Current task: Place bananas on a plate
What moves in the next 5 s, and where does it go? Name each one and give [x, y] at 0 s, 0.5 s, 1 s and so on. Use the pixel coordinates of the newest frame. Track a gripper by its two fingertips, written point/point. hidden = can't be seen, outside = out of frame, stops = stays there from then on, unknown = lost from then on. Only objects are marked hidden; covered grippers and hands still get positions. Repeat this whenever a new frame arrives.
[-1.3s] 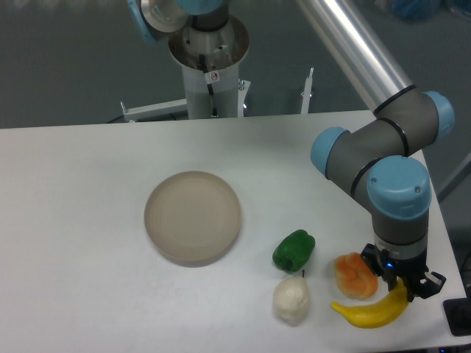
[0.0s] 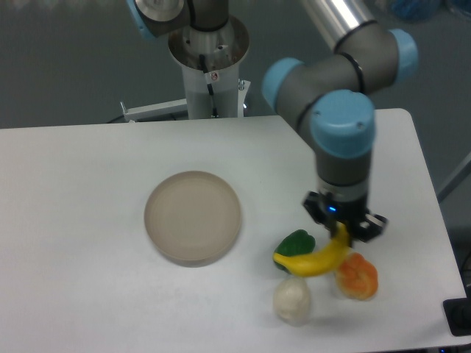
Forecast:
yellow banana: [320, 254] [249, 236] [205, 235] [195, 231] [193, 225] stops
gripper: [352, 240]/[335, 234] [273, 214]/[258, 209] [221, 227]/[207, 223] [219, 214]/[207, 210] [212, 211]/[201, 207] [211, 215]/[199, 210] [211, 216]/[199, 211] [216, 218]/[194, 209] [240, 225]/[202, 212] [306, 233]/[264, 220] [364, 240]/[321, 221]

